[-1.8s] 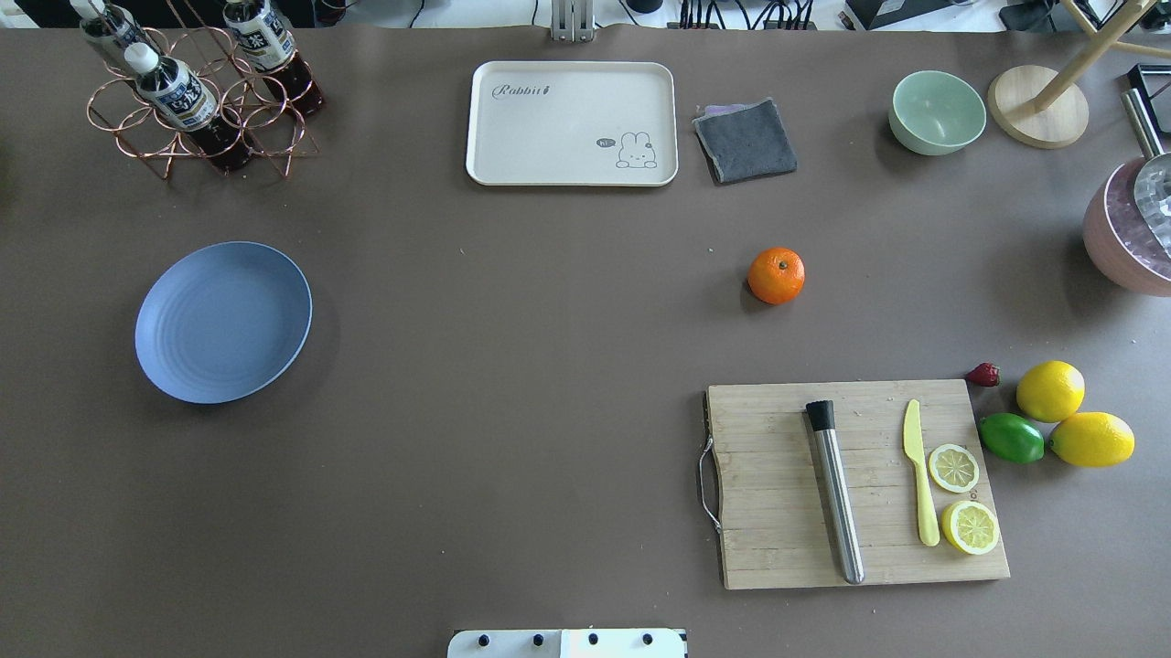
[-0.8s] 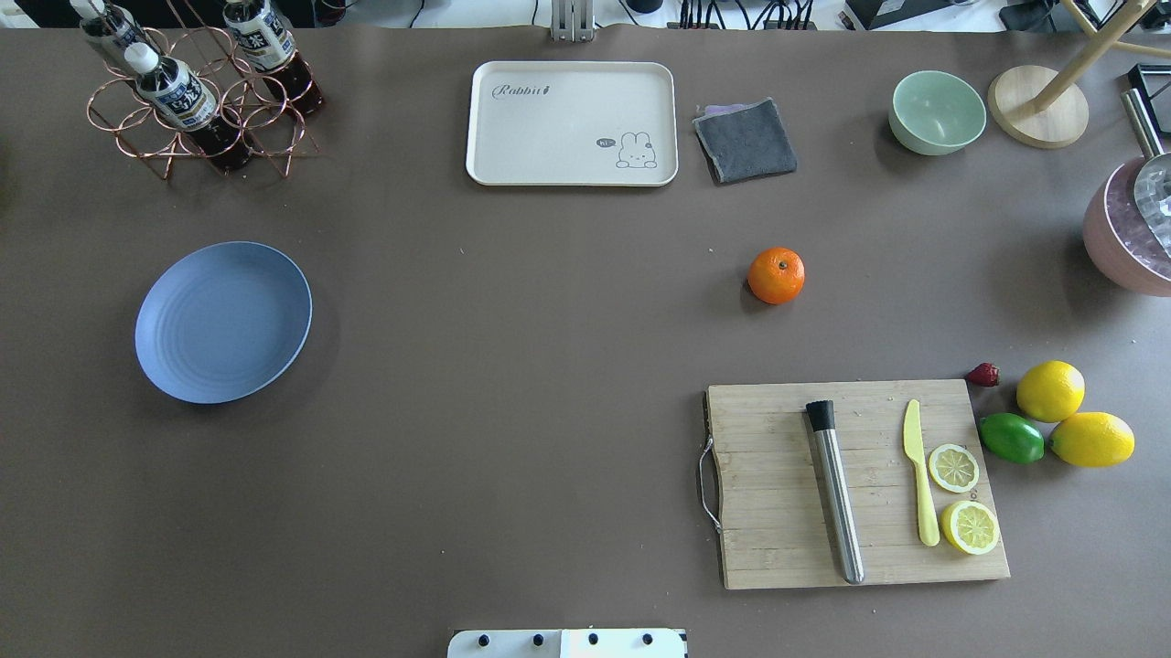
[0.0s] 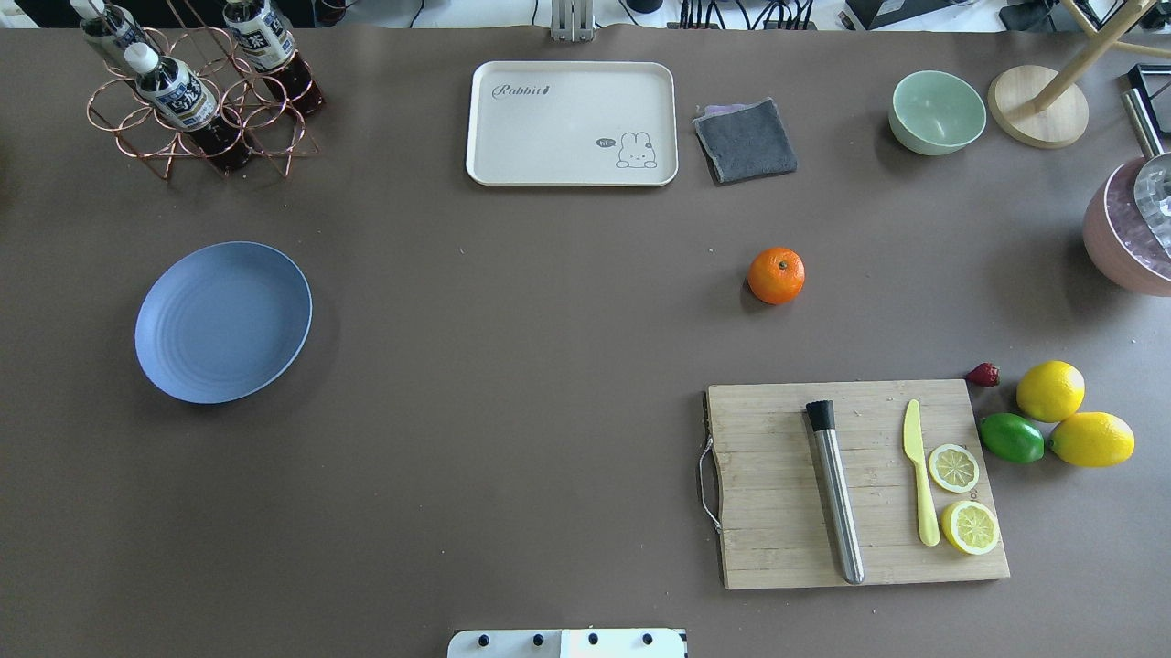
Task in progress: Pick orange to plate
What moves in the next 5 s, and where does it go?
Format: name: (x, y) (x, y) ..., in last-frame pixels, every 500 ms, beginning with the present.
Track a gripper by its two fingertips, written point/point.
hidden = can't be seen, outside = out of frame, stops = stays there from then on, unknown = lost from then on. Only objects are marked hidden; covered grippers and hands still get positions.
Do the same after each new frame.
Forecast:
robot's left gripper: outside outside outside outside outside outside outside (2, 256)/(53, 263) (123, 306)/(173, 301) (126, 321)/(176, 315) (132, 333)/(181, 328)

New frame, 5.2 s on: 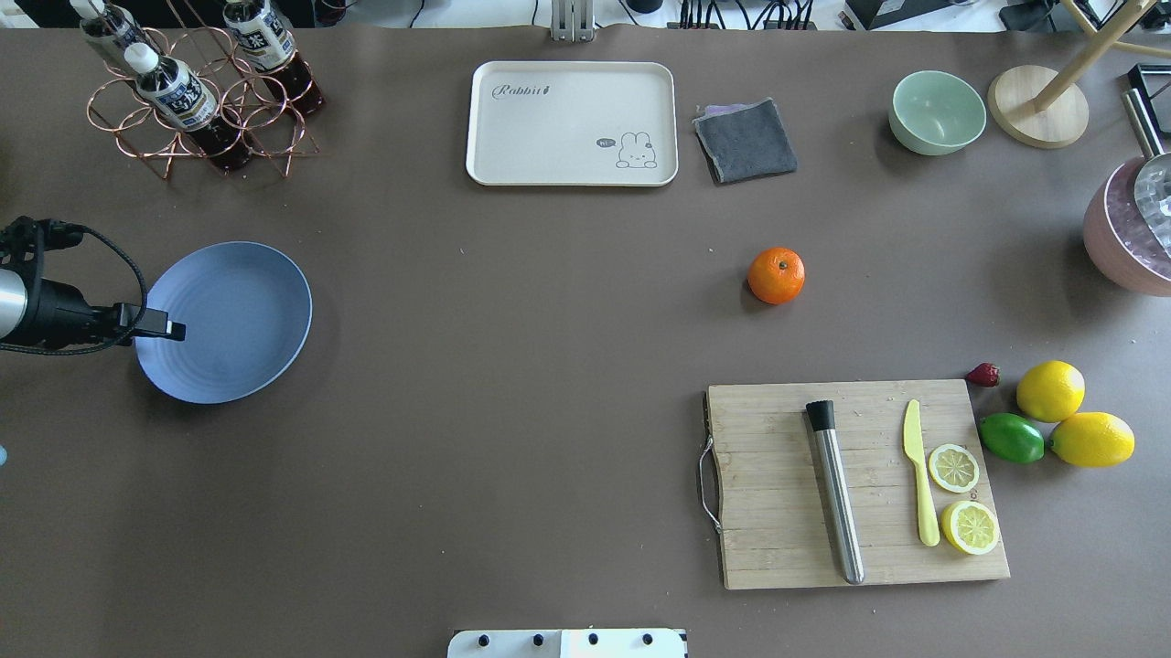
blue round plate: (223, 322) (223, 322) (228, 332) (232, 343) (266, 322) (333, 264) (450, 257) (540, 297) (572, 341) (573, 352) (570, 357)
robot's left gripper: (135, 339)/(184, 334) (153, 348)/(181, 346) (152, 354)/(167, 353) (159, 350)/(160, 349) (185, 330)/(187, 330) (248, 275)/(250, 275) (360, 248)/(363, 247) (454, 308)/(457, 308) (488, 347)/(490, 347) (484, 353)/(486, 353) (482, 358)/(485, 358)
robot's right gripper: outside outside outside outside outside outside (1020, 156)/(1094, 164) (906, 199)/(977, 206) (840, 226)/(908, 233) (793, 242)/(859, 248) (765, 258)/(830, 261)

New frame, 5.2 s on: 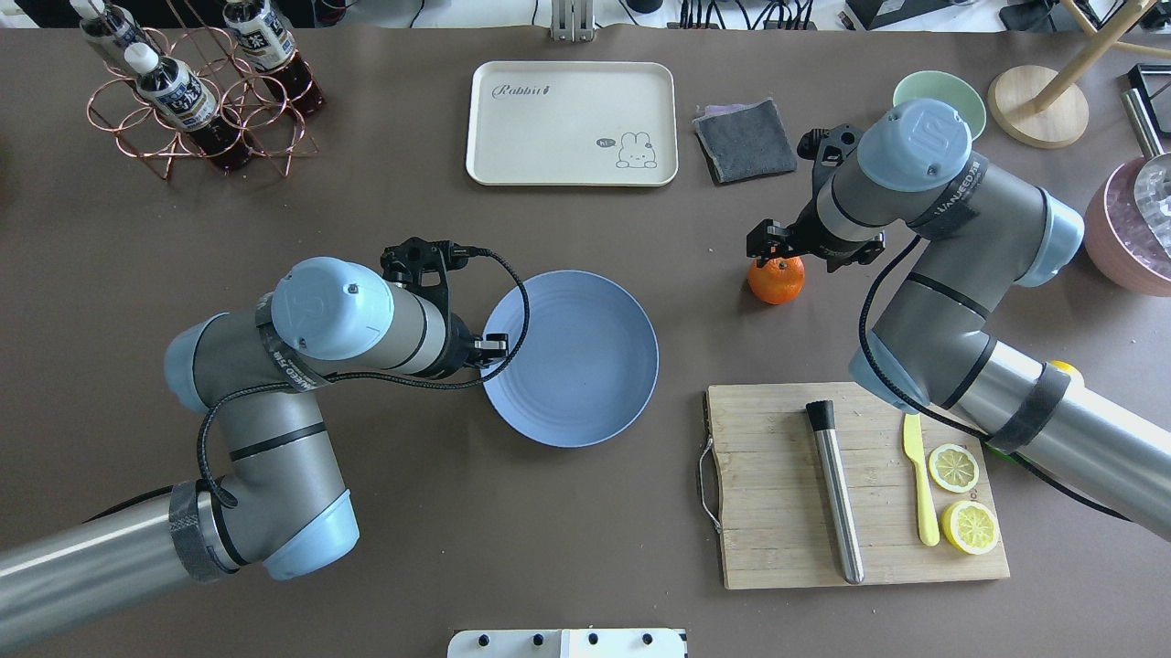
orange: (776, 276) (776, 276) (774, 266) (773, 254) (729, 260) (661, 289) (592, 331) (571, 344) stops
robot's left gripper: (482, 359)/(485, 358) (477, 356)/(484, 356) (442, 351)/(504, 346) (437, 349)/(502, 344) (368, 318)/(434, 322) (197, 259)/(264, 275) (38, 244)/(106, 265) outside/(26, 257) outside/(15, 257) outside/(14, 253) outside
robot's right gripper: (761, 260)/(825, 264) (750, 263)/(813, 267) (740, 275)/(801, 280) (749, 256)/(800, 260) (712, 249)/(765, 256) (623, 294)/(678, 299) (561, 333)/(616, 335) (545, 346)/(600, 347) (529, 337)/(597, 343) (640, 254)/(718, 261) (918, 194)/(998, 192)

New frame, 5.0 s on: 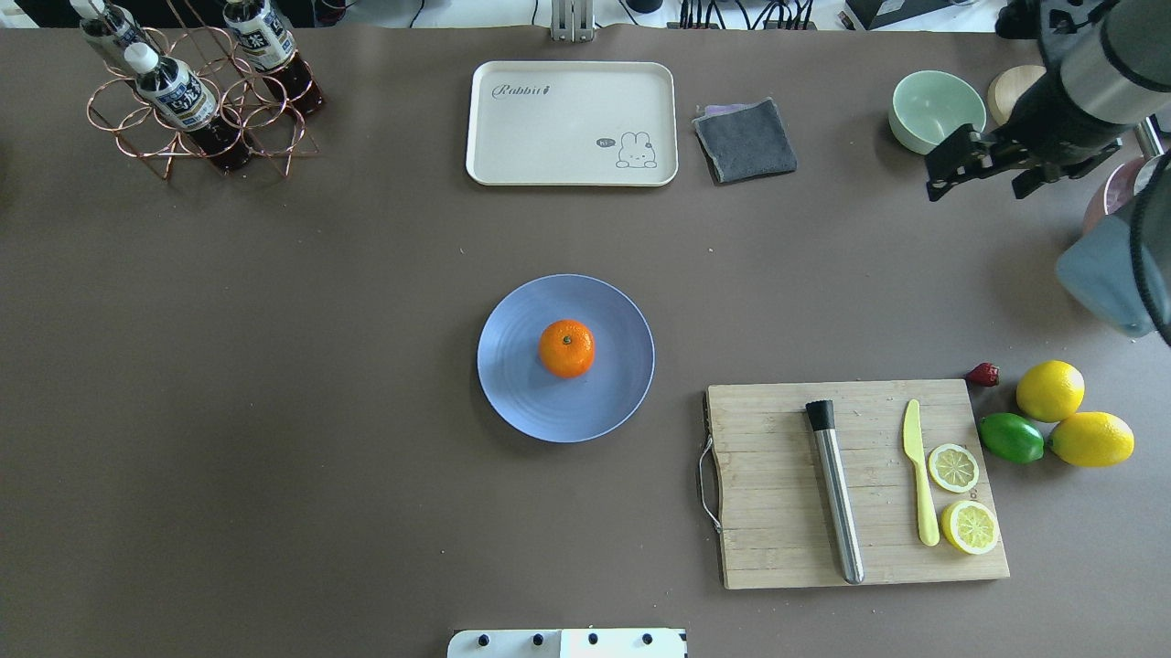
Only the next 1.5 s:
robot's right gripper: (933, 194)/(1013, 191) outside outside outside

